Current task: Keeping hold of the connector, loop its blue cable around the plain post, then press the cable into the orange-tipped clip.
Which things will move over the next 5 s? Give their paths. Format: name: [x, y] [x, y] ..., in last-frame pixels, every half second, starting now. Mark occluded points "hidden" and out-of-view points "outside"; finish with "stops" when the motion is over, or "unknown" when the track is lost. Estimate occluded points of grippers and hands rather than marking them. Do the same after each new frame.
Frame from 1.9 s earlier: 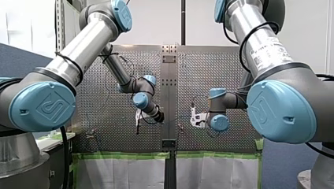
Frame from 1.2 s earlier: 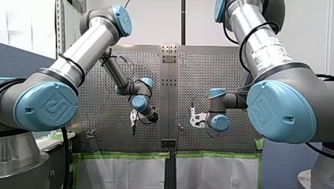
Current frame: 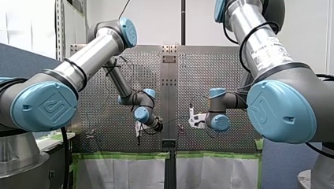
robot's left gripper: [162, 128] [166, 131] [168, 132] [167, 135] [166, 133] [173, 129] [176, 129] [176, 127] [173, 127] [166, 133] [165, 135]
robot's right gripper: [203, 118] [201, 117] [200, 118] [198, 119] [196, 119] [195, 119] [196, 119] [195, 119] [196, 119] [202, 123] [204, 128]

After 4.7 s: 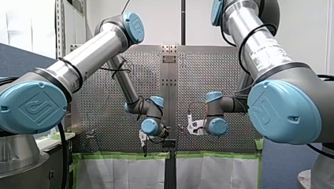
robot's right gripper: [203, 126] [205, 131] [207, 130] [210, 127] [212, 133] [213, 130] [214, 129] [215, 127] [217, 123] stops

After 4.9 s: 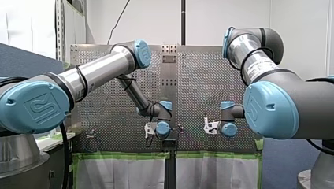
robot's left gripper: [166, 129] [167, 131] [169, 131] [168, 129] [169, 131] [173, 133] [177, 131] [177, 131] [177, 131] [175, 127] [168, 115]

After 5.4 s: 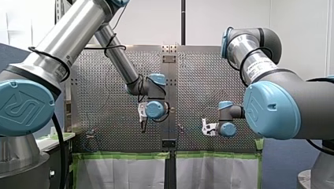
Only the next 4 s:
robot's left gripper: [166, 107] [161, 102] [153, 98] [147, 96] [139, 107] stops
robot's right gripper: [215, 128] [214, 128] [215, 128] [216, 124] [217, 110] stops

